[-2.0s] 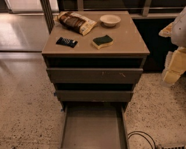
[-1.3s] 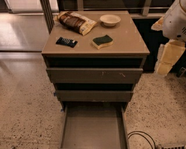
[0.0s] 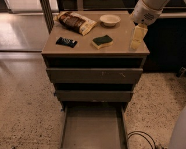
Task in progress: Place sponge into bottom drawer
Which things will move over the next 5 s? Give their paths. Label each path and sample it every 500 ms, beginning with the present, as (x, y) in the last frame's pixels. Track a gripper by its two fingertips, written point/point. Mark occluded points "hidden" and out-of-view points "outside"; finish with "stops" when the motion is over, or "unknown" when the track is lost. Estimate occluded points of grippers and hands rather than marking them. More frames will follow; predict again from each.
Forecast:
robot gripper: (132, 50)/(130, 17) (120, 47)/(116, 17) (109, 43)/(105, 15) (103, 42)/(100, 15) (104, 45)/(102, 18) (104, 50)/(104, 26) (102, 52)/(104, 29) (100, 53)/(101, 30) (99, 52)/(101, 31) (98, 50)/(98, 37) (97, 49)/(97, 38)

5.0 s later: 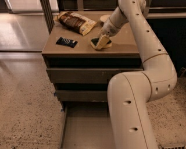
green and yellow sponge: (101, 43) (100, 43) (103, 43) (103, 50) (103, 56) (102, 59) (104, 67) (106, 79) (105, 91) (106, 107) (103, 128)
robot gripper: (97, 49)/(97, 38) (98, 48)/(95, 37) (103, 49)/(98, 37) (105, 57)/(98, 43) (105, 63)/(96, 49) (106, 68)/(96, 52) (109, 76)/(98, 59) (110, 89)/(99, 71) (110, 100)/(99, 82) (110, 116)/(99, 99) (107, 137)/(97, 121)

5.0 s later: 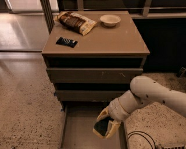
green and yellow sponge: (103, 128) (98, 132) (95, 136) (93, 140) (91, 140) (90, 136) (91, 127) (91, 123) (91, 123) (91, 130) (91, 134)
robot gripper: (107, 137)/(97, 121) (100, 142)/(92, 125) (97, 146)/(90, 130) (95, 148)/(89, 133) (93, 148)/(88, 132) (91, 144)/(87, 128) (90, 134)/(89, 120) (90, 130)/(89, 117) (90, 130)/(89, 117) (89, 137)/(90, 124) (89, 141)/(90, 127)

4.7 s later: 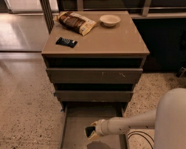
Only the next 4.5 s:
green and yellow sponge: (91, 132) (91, 135) (91, 137) (90, 141) (89, 142) (89, 141) (87, 138) (85, 131) stops
robot gripper: (89, 139)/(90, 126) (88, 141)/(90, 128) (88, 143)/(90, 130) (87, 147)/(90, 134) (86, 148)/(89, 136) (86, 147)/(89, 135) (84, 143)/(88, 132) (82, 135)/(86, 126) stops

